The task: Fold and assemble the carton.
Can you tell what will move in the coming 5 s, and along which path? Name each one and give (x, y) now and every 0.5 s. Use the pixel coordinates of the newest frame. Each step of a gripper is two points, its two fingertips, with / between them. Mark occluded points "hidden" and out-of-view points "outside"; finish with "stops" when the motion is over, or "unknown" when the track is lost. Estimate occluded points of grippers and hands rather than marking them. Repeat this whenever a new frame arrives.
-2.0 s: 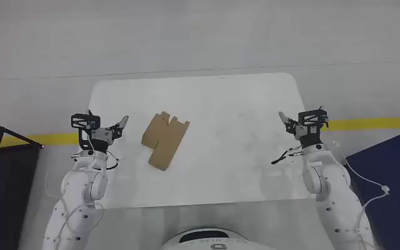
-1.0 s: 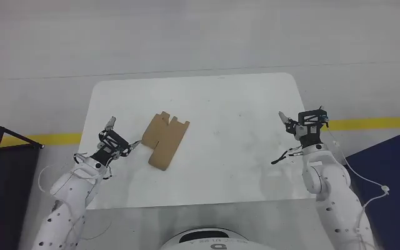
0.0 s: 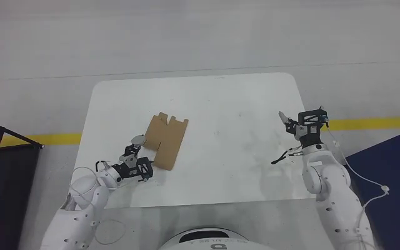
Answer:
brown cardboard carton: (166, 139) (167, 139) (166, 139) (167, 138) (169, 133) (166, 122) (168, 121) (169, 122) (166, 121) (162, 128) (162, 127)
robot's left gripper: (142, 135)/(154, 163) (153, 137)/(159, 165) (169, 140)/(171, 169) (178, 135)/(175, 161) (178, 134)/(177, 145) (169, 120)/(172, 124) (161, 118)/(165, 124) (155, 117)/(158, 122) (159, 113)/(161, 119) (158, 107)/(158, 111) (158, 105)/(157, 109)

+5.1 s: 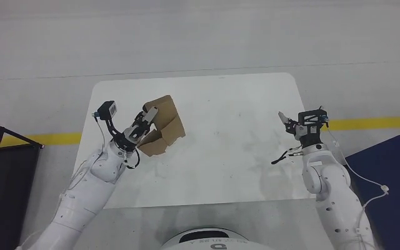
brown cardboard carton: (162, 127) (166, 124) (163, 119) (173, 125) (180, 127) (182, 128) (201, 121) (231, 109) (216, 119) (207, 124) (209, 121)
robot's left gripper: (158, 105)/(157, 109) (163, 92)/(158, 91) (159, 93)/(152, 91) (175, 96)/(169, 95) (182, 99)/(177, 98) (184, 101)/(179, 99) (179, 101)/(162, 97) (163, 105)/(138, 105) (172, 110)/(170, 110) (175, 115)/(174, 116) (180, 125)/(179, 128)
robot's right gripper: (277, 113)/(317, 107) (279, 109)/(320, 102) (268, 108)/(308, 99) (225, 117)/(252, 100) (205, 131)/(218, 109) (193, 143)/(197, 125) (203, 126)/(203, 126) (239, 114)/(239, 114) (227, 125)/(227, 125) (219, 131)/(219, 131) (223, 128)/(223, 127)

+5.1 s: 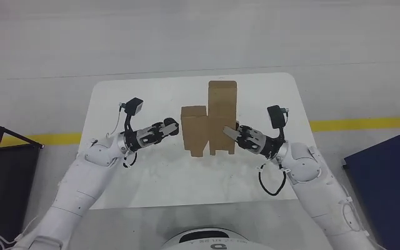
brown cardboard carton: (210, 121) (206, 122) (206, 122) (204, 124) (202, 126) (200, 129) (198, 132) (188, 125) (184, 112) (182, 96) (179, 94)
robot's left gripper: (179, 124)/(178, 127) (180, 126)/(179, 128) (182, 126)/(181, 129) (184, 125)/(183, 128) (182, 121)/(180, 128) (183, 121)/(181, 127) (185, 127)/(183, 131) (175, 119)/(171, 120) (164, 99)/(160, 99) (165, 93)/(160, 92) (163, 92)/(158, 92)
robot's right gripper: (223, 127)/(223, 127) (220, 128)/(220, 128) (218, 129)/(219, 128) (215, 131)/(215, 131) (212, 135)/(212, 135) (208, 141)/(208, 140) (209, 138)/(209, 138) (215, 139)/(216, 124) (210, 127)/(220, 113) (201, 112)/(208, 108) (204, 106)/(204, 106)

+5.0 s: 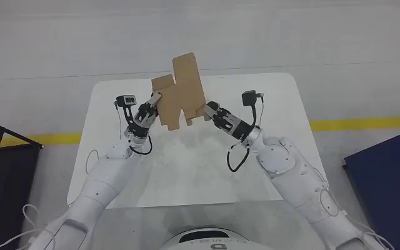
brown cardboard carton: (179, 94) (178, 95) (178, 96) (182, 97) (187, 97) (196, 95) (205, 93) (196, 98) (195, 101) (212, 101) (212, 103)
robot's left gripper: (163, 92)/(158, 92) (169, 95)/(164, 95) (174, 99)/(169, 99) (179, 103)/(174, 104) (180, 104)/(165, 105) (176, 107)/(155, 109) (182, 112)/(162, 113) (181, 107)/(159, 108) (181, 107)/(161, 109) (167, 109)/(163, 124) (186, 124)/(196, 154)
robot's right gripper: (204, 106)/(204, 106) (201, 104)/(202, 104) (197, 105)/(202, 102) (195, 103)/(202, 99) (201, 100)/(202, 100) (210, 95)/(210, 95) (210, 95)/(210, 95) (200, 110)/(200, 109) (199, 117)/(199, 116) (217, 106)/(217, 106) (213, 105)/(213, 105)

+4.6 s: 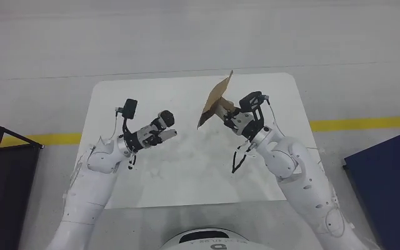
brown cardboard carton: (216, 101) (211, 104) (207, 107) (212, 115) (219, 111) (216, 114) (209, 120) (202, 130) (194, 141) (188, 149) (188, 147)
robot's left gripper: (172, 115)/(175, 137) (186, 120)/(196, 150) (183, 108)/(199, 137) (177, 102)/(195, 129) (169, 102)/(186, 128) (160, 103)/(174, 125) (158, 101)/(173, 127) (175, 107)/(185, 141) (178, 109)/(186, 147) (176, 107)/(183, 148) (175, 106)/(181, 142)
robot's right gripper: (217, 105)/(218, 105) (213, 106)/(213, 106) (207, 116)/(207, 116) (201, 134)/(202, 134) (213, 126)/(213, 126) (218, 121)/(218, 121) (215, 122)/(215, 122) (207, 134)/(207, 134) (206, 134)/(205, 134) (201, 147)/(200, 147) (200, 150)/(200, 150)

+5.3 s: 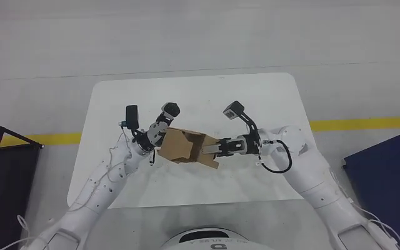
brown cardboard carton: (188, 147) (189, 136) (190, 125) (190, 119) (187, 121) (184, 122) (181, 124) (182, 126) (183, 127) stops
robot's left gripper: (176, 104)/(183, 138) (180, 100)/(187, 132) (184, 97)/(181, 117) (191, 99)/(184, 112) (193, 103)/(185, 115) (194, 104)/(185, 116) (193, 104)/(185, 116) (197, 108)/(193, 123) (198, 109)/(197, 125) (193, 105)/(190, 119) (194, 108)/(190, 121)
robot's right gripper: (201, 150)/(201, 150) (219, 138)/(204, 137) (233, 132)/(215, 125) (225, 112)/(222, 107) (215, 112)/(213, 107) (203, 114)/(209, 108) (204, 112)/(210, 105) (200, 118)/(207, 108) (193, 121)/(207, 110) (196, 121)/(208, 107) (207, 106)/(217, 97)

